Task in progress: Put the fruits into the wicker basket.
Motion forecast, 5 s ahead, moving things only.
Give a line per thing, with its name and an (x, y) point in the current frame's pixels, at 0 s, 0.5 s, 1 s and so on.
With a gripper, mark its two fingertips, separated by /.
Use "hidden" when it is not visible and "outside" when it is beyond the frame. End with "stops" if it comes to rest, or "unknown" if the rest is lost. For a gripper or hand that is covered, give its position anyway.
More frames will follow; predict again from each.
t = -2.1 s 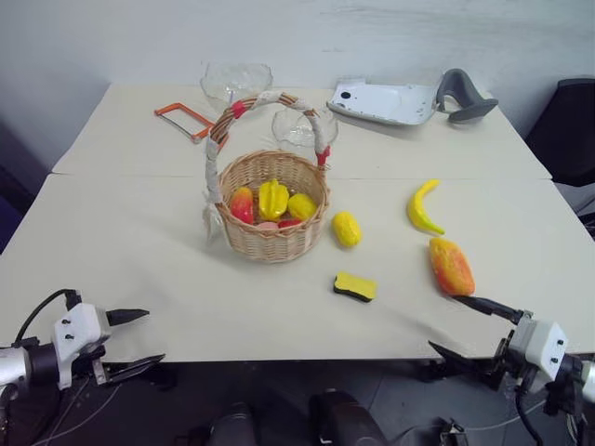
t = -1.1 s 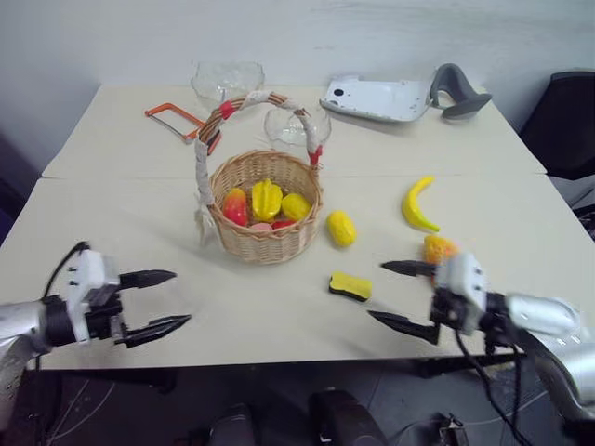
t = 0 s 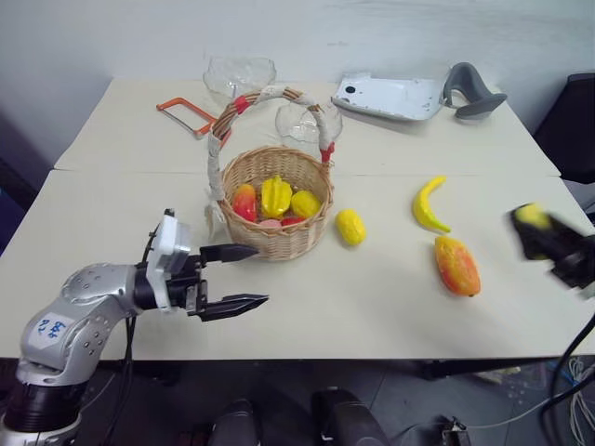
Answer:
yellow and black sponge: (530, 221) (580, 240) (573, 263) (563, 278) (560, 276) (557, 274) (557, 274) (560, 275) hidden (572, 282) (562, 276)
yellow oval fruit: (351, 227) (349, 227) (349, 227) (345, 225) (316, 207) (288, 189) (265, 205) (258, 209) (254, 209) (267, 208) (260, 209)
orange papaya: (457, 266) (456, 266) (456, 267) (452, 266) (451, 264) (450, 262) (451, 261) (452, 263) (445, 260) (469, 260) (407, 234)
yellow banana: (426, 204) (425, 204) (425, 204) (421, 202) (420, 201) (418, 199) (419, 199) (419, 203) (415, 200) (429, 206) (421, 202)
wicker basket: (273, 186) (272, 186) (270, 185) (265, 186) (261, 186) (258, 187) (257, 187) (264, 187) (258, 187) (274, 187) (265, 187)
left gripper: (259, 251)/(270, 297) (251, 245)/(262, 291) (229, 244)/(243, 288) (217, 240)/(233, 281) (202, 233)/(223, 272) (187, 226)/(213, 264) (191, 225)/(214, 265) (242, 249)/(249, 298) (278, 263)/(284, 311) (274, 265)/(284, 314) (252, 249)/(267, 298)
right gripper: (532, 208)/(510, 214) (521, 203)/(498, 212) (436, 201)/(409, 217) (355, 204)/(328, 228) (319, 185)/(296, 210) (282, 165)/(264, 192) (304, 163)/(282, 203) (482, 258)/(450, 296) (496, 252)/(455, 275) (469, 245)/(438, 265) (413, 226)/(390, 249)

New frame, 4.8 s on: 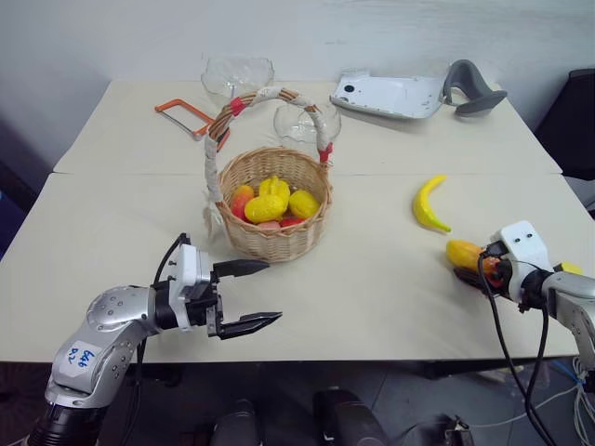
yellow and black sponge: (569, 280) (552, 271) (562, 277) (566, 280) hidden (561, 276) (558, 274) (560, 276) hidden (546, 264) (553, 269)
yellow oval fruit: (265, 208) (252, 209) (261, 207) (267, 205) (255, 208) (260, 207) (258, 208) (261, 207) (257, 205) (261, 200) (332, 178)
orange papaya: (475, 260) (304, 194) (283, 184) (265, 177) (252, 179) (257, 179) (256, 179) (259, 178) (254, 177) (261, 174) (347, 155)
yellow banana: (426, 204) (414, 198) (420, 200) (425, 203) (410, 199) (419, 196) (393, 200) (295, 182) (258, 195) (255, 208) (322, 184)
wicker basket: (271, 187) (255, 187) (266, 185) (273, 183) (259, 186) (266, 185) (264, 186) (266, 184) (261, 183) (267, 179) (351, 159)
left gripper: (271, 265)/(283, 314) (223, 225)/(244, 273) (217, 218)/(244, 260) (223, 216)/(251, 257) (256, 216)/(273, 263) (253, 216)/(273, 261) (216, 217)/(243, 256) (198, 226)/(227, 261) (192, 219)/(224, 252) (200, 208)/(231, 240) (222, 205)/(249, 239)
right gripper: (479, 249)/(453, 269) (314, 190)/(297, 219) (359, 196)/(337, 227) (446, 208)/(411, 240) (496, 215)/(449, 230) (435, 202)/(413, 212) (408, 208)/(395, 225) (306, 191)/(296, 209) (331, 164)/(316, 192) (353, 135)/(335, 164) (424, 136)/(410, 154)

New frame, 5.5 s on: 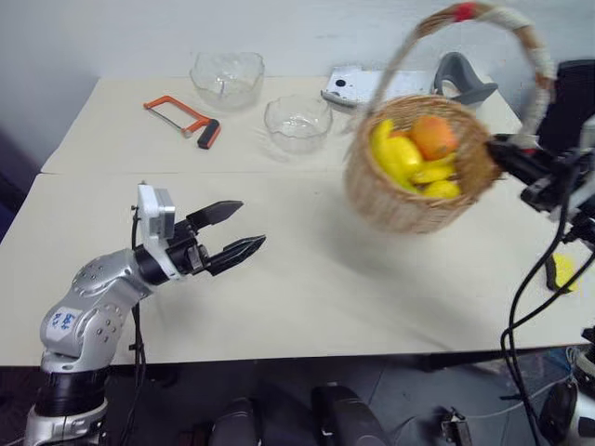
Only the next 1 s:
yellow oval fruit: (403, 155) (454, 174) (459, 185)
orange papaya: (432, 137) (487, 166) (492, 181)
yellow banana: (389, 160) (441, 175) (447, 184)
wicker basket: (435, 139) (480, 165) (483, 179)
left gripper: (244, 203)/(266, 237) (260, 201)/(277, 238) (236, 228)/(253, 265)
right gripper: (494, 137)/(485, 144) (547, 169)/(519, 179) (511, 220)/(482, 254)

